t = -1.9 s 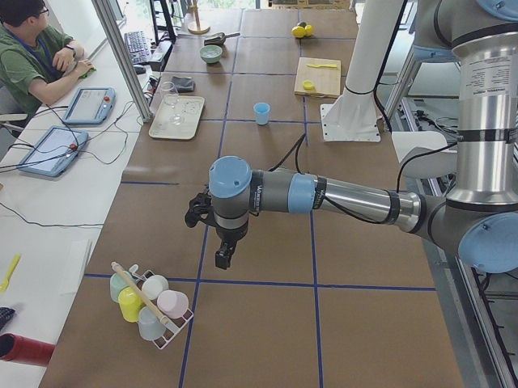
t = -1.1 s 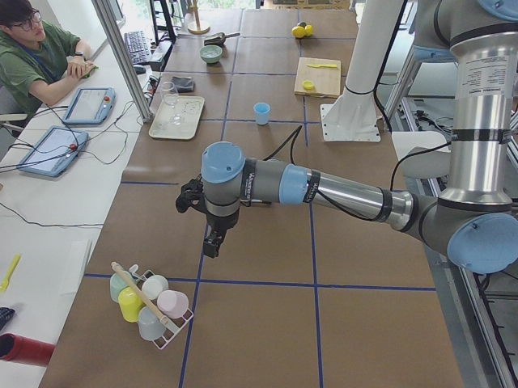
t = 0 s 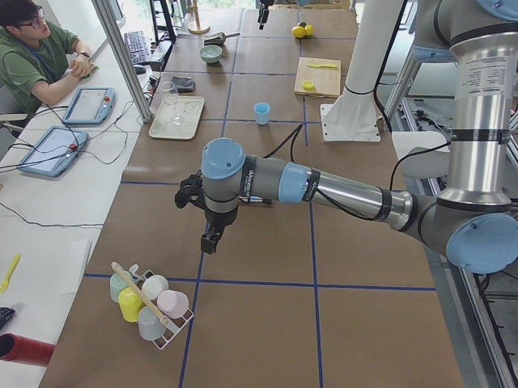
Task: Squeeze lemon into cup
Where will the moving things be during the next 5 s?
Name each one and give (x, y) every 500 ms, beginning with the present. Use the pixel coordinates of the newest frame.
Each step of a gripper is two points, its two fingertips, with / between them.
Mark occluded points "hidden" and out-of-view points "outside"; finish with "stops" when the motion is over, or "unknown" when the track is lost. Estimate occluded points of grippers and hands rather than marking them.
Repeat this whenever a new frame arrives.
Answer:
yellow lemon half: (308, 85) (308, 85) (308, 85) (308, 85) (308, 85) (308, 85) (308, 85) (308, 85) (308, 84) (307, 80) (301, 77)
robot's right gripper: (263, 34)/(261, 27) (280, 60)/(279, 52) (290, 74)/(290, 65) (298, 83)/(298, 73) (305, 85)/(304, 76) (307, 89)/(306, 79) (308, 90)/(307, 80) (307, 90)/(306, 82) (307, 89)/(306, 82) (307, 86)/(306, 80) (302, 79)/(302, 74)

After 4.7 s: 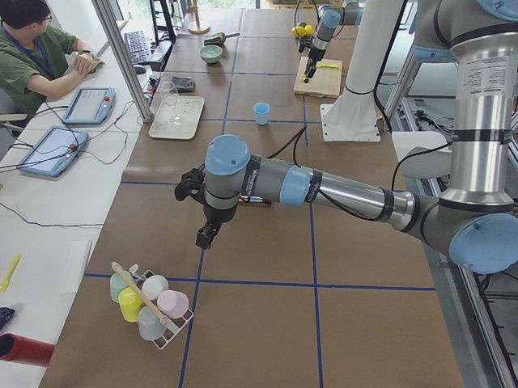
yellow lemon half: (306, 78) (297, 77) (288, 75) (276, 81) (263, 91) (256, 98) (259, 103) (261, 108) hidden hidden hidden
robot's left gripper: (207, 246)/(224, 221) (207, 245)/(224, 221) (207, 245)/(224, 221) (207, 246)/(224, 222) (207, 246)/(224, 222) (207, 246)/(224, 222) (207, 246)/(224, 222) (207, 247)/(224, 222) (206, 246)/(224, 222) (188, 228)/(211, 209) (181, 201)/(204, 182)
robot's right gripper: (305, 84)/(305, 78) (300, 78)/(300, 72) (289, 78)/(290, 72) (272, 83)/(274, 77) (254, 95)/(257, 88) (254, 105)/(257, 97) (258, 108)/(261, 100) (260, 108)/(262, 99) (259, 98)/(262, 87) (242, 67)/(242, 57) (233, 30)/(228, 21)

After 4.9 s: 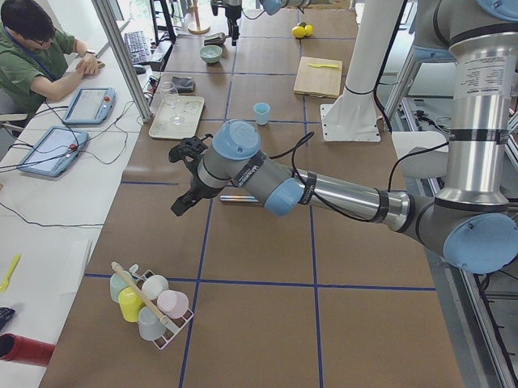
metal muddler with black tip: (246, 199) (246, 199) (246, 199) (246, 199) (246, 199) (246, 199) (245, 196) (243, 191) (241, 186) (240, 158) (239, 121)
robot's left gripper: (180, 208)/(203, 191) (192, 186)/(212, 169) (208, 182)/(220, 164) (218, 191)/(223, 177) (220, 203)/(224, 192) (228, 204)/(232, 193) (233, 205)/(237, 194) (234, 202)/(237, 195) (231, 190)/(233, 185) (218, 147)/(222, 143) (214, 104)/(219, 100)
robot's right gripper: (233, 41)/(229, 31) (244, 12)/(240, 4) (265, 3)/outside (270, 4)/outside (272, 6)/outside stops

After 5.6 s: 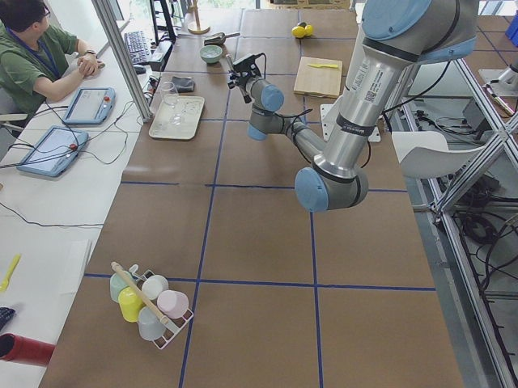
metal muddler with black tip: (238, 78) (245, 83) (253, 88) (257, 90) (259, 92) (253, 87) (242, 80) (234, 98) (228, 125) (231, 151) (235, 177)
robot's left gripper: (233, 69)/(238, 66) (242, 67)/(248, 66) (250, 77)/(255, 76) (252, 87)/(257, 85) (254, 90)/(259, 88) (251, 73)/(256, 71) (236, 69)/(242, 67) (224, 86)/(229, 83) (216, 121)/(220, 117) (217, 158)/(220, 153) (223, 187)/(224, 182)

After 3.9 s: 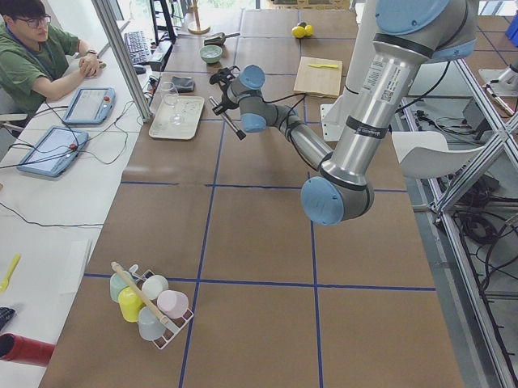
metal muddler with black tip: (227, 118) (231, 144) (234, 170) (237, 193) (241, 196) (245, 198) stops
robot's left gripper: (218, 111)/(223, 108) (215, 147)/(218, 143) (222, 180)/(223, 175) (226, 199)/(226, 194) (233, 203)/(234, 199) (235, 203)/(236, 199) (234, 204)/(238, 192) (216, 197)/(225, 182) (182, 215)/(198, 198) (201, 261)/(211, 236) (227, 284)/(235, 256)

